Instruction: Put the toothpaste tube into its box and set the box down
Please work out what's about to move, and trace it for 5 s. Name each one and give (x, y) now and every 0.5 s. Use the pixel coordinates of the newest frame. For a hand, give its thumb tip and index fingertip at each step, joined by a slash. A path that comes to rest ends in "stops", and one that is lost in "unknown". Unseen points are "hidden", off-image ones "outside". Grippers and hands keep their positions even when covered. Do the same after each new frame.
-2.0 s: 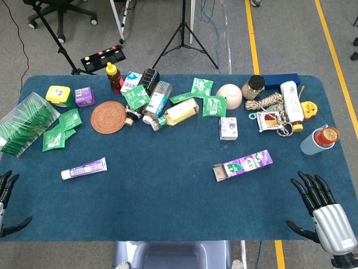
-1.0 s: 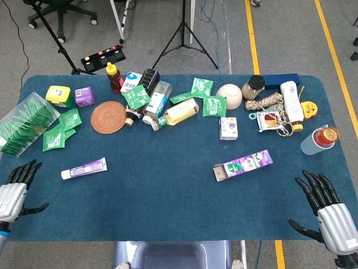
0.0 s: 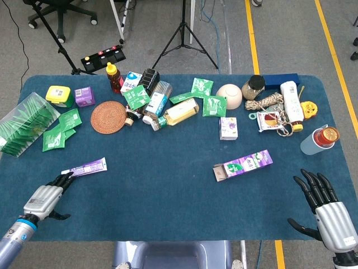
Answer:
purple toothpaste tube: (84, 169) (84, 169) (84, 168) (84, 166) (86, 165) (88, 163) (91, 160) (92, 159) (93, 158) (96, 158) (101, 158)
left robot hand: (70, 215)/(75, 178) (72, 217)/(81, 180) (72, 216)/(78, 179) (72, 199)/(76, 163) (75, 195)/(79, 160) (79, 189)/(83, 154) (85, 183)/(90, 147) (82, 177)/(86, 142) (80, 175)/(84, 140) (89, 173)/(96, 139) (96, 173)/(102, 139)

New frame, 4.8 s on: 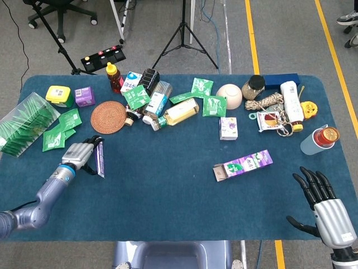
purple toothpaste tube: (100, 158) (104, 158) (108, 157) (111, 157) (118, 158) (130, 162) (135, 166) stops
left robot hand: (97, 173)/(104, 140) (95, 172)/(100, 138) (97, 170)/(101, 136) (107, 169)/(114, 135) (121, 171)/(129, 138) (135, 177)/(146, 144) (140, 177)/(150, 143) (143, 172)/(146, 138) (147, 169)/(147, 136) (152, 167)/(149, 137) (147, 170)/(143, 142)

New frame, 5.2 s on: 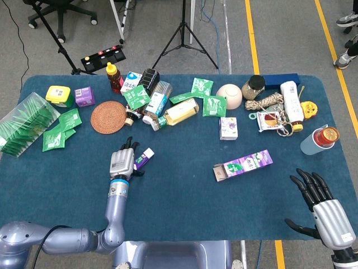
purple toothpaste tube: (135, 166) (135, 166) (135, 166) (135, 166) (135, 164) (130, 157) (126, 153) (121, 154) (112, 153) (105, 150) (102, 150)
left robot hand: (144, 172)/(139, 144) (143, 175)/(138, 149) (141, 177)/(135, 154) (137, 178)/(133, 159) (135, 175)/(132, 157) (130, 167)/(128, 151) (125, 161)/(125, 144) (119, 161)/(121, 145) (111, 160)/(113, 144) (105, 157)/(105, 142) (101, 156)/(102, 141)
right robot hand: (285, 220)/(290, 176) (285, 220)/(291, 176) (285, 220)/(290, 176) (284, 221)/(289, 177) (284, 221)/(289, 177) (284, 221)/(289, 177) (281, 216)/(282, 172) (269, 201)/(260, 162) (257, 186)/(242, 153) (259, 176)/(244, 147) (257, 170)/(249, 151)

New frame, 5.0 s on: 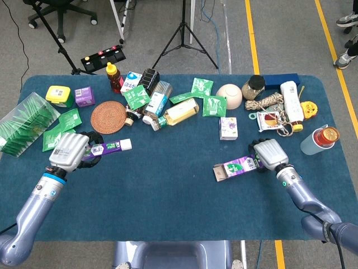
purple toothpaste tube: (102, 150) (102, 151) (114, 158) (125, 166) (134, 170) (140, 170) (143, 169) (147, 169) (150, 168) (151, 166) (154, 165)
purple toothpaste box: (244, 165) (241, 166) (225, 171) (205, 171) (191, 167) (188, 167) stops
left robot hand: (101, 156)/(102, 141) (101, 159)/(102, 143) (112, 165)/(114, 150) (123, 172)/(126, 158) (132, 176)/(136, 162) (138, 176)/(142, 162) (141, 175)/(145, 161) (145, 175)/(148, 161) (147, 174)/(150, 159) (149, 172)/(152, 155) (157, 170)/(163, 147)
right robot hand: (257, 170)/(249, 151) (253, 171)/(247, 154) (238, 178)/(232, 158) (220, 178)/(214, 158) (206, 175)/(201, 153) (203, 175)/(199, 153) (201, 178)/(197, 156) (201, 178)/(198, 156) (200, 178)/(198, 156) stops

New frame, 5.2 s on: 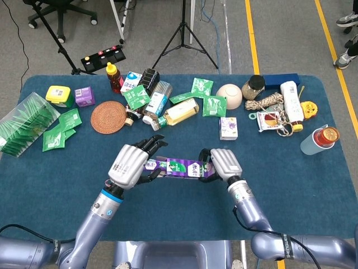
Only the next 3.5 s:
purple toothpaste tube: (155, 165) (163, 153) (174, 151) hidden hidden hidden hidden hidden
purple toothpaste box: (187, 169) (183, 160) (185, 151) (193, 151) (198, 162) (203, 165) (208, 164) (209, 165)
left robot hand: (161, 169)/(168, 144) (133, 151)/(136, 121) (110, 136)/(109, 107) (103, 135)/(101, 106) (102, 139)/(100, 111) (98, 140)/(96, 112) (87, 145)/(85, 115) (50, 173)/(39, 135)
right robot hand: (199, 179)/(200, 159) (195, 173)/(198, 155) (198, 166)/(201, 150) (205, 164)/(206, 147) (211, 170)/(209, 151) (218, 171)/(213, 150) (223, 172)/(218, 142) (246, 173)/(243, 136)

